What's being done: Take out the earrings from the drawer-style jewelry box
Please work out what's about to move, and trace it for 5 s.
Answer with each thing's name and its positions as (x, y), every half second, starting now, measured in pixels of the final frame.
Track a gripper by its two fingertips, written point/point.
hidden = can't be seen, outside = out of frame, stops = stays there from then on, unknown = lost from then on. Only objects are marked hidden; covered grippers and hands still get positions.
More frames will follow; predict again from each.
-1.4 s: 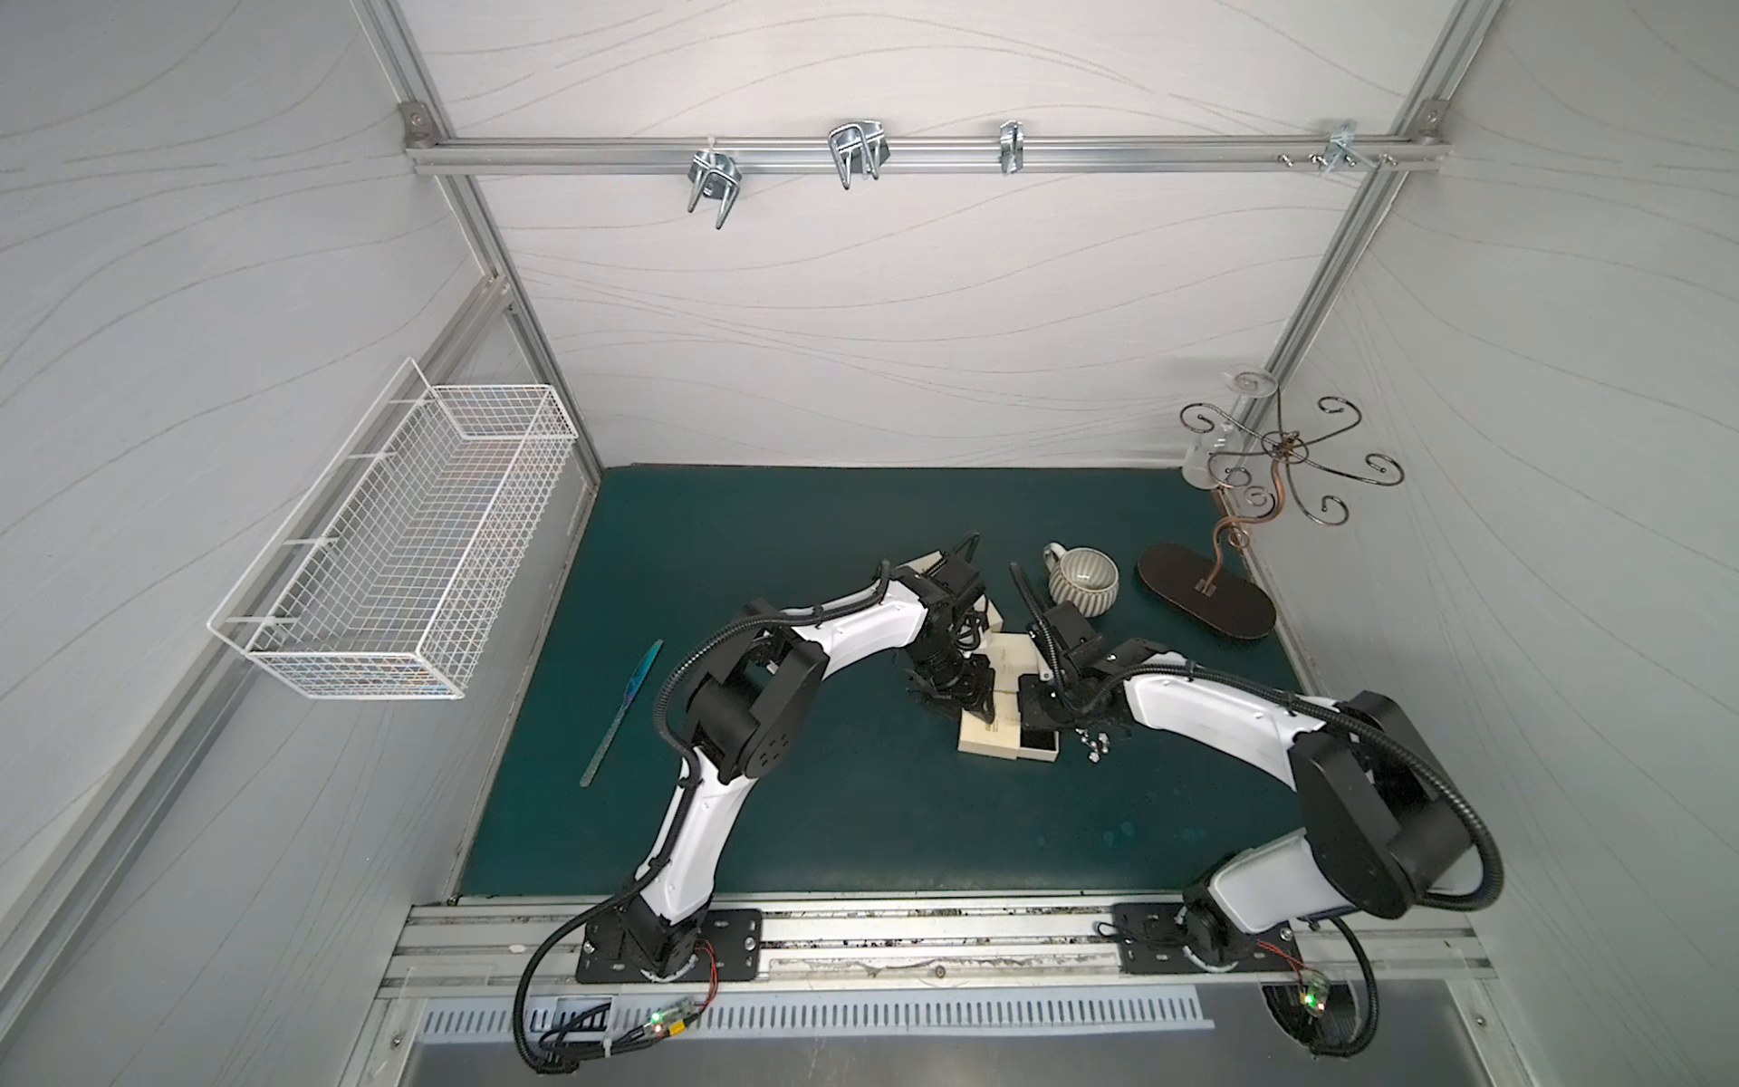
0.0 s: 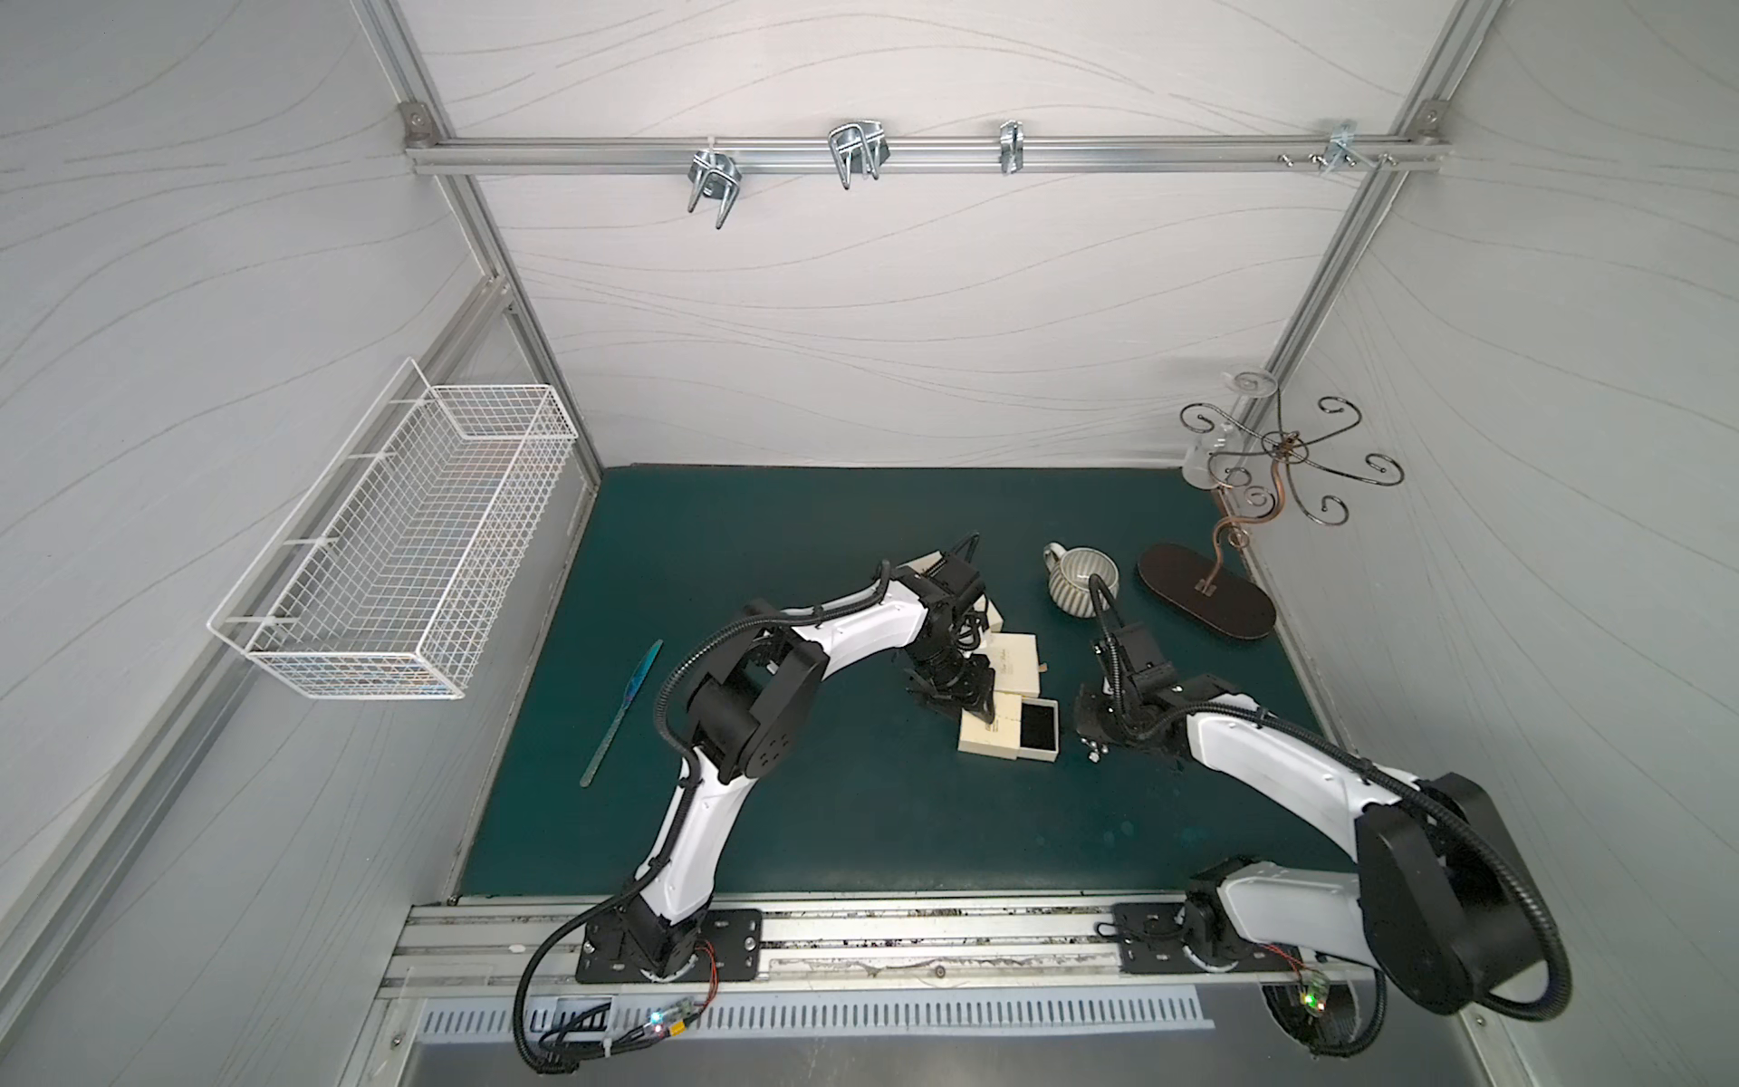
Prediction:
cream drawer-style jewelry box: (1008, 726) (1008, 726) (1008, 726) (1005, 726) (963, 700) (921, 674) stops
left gripper: (992, 715)/(981, 720) (992, 715)/(981, 720) (992, 715)/(981, 720) (992, 715)/(981, 720) (956, 686)/(946, 692) (921, 658)/(910, 663) (913, 633)/(908, 649) (774, 601)/(772, 617) (755, 611)/(753, 628) (752, 617)/(752, 633) (751, 628)/(751, 645)
right gripper: (1087, 742)/(1095, 739) (1084, 737)/(1092, 736) (1077, 733)/(1085, 731) (1057, 731)/(1060, 720) (999, 693)/(1001, 682) (940, 655)/(943, 644) (1038, 660)/(1041, 647) (1095, 666)/(1098, 649) (1100, 652)/(1103, 636) stops

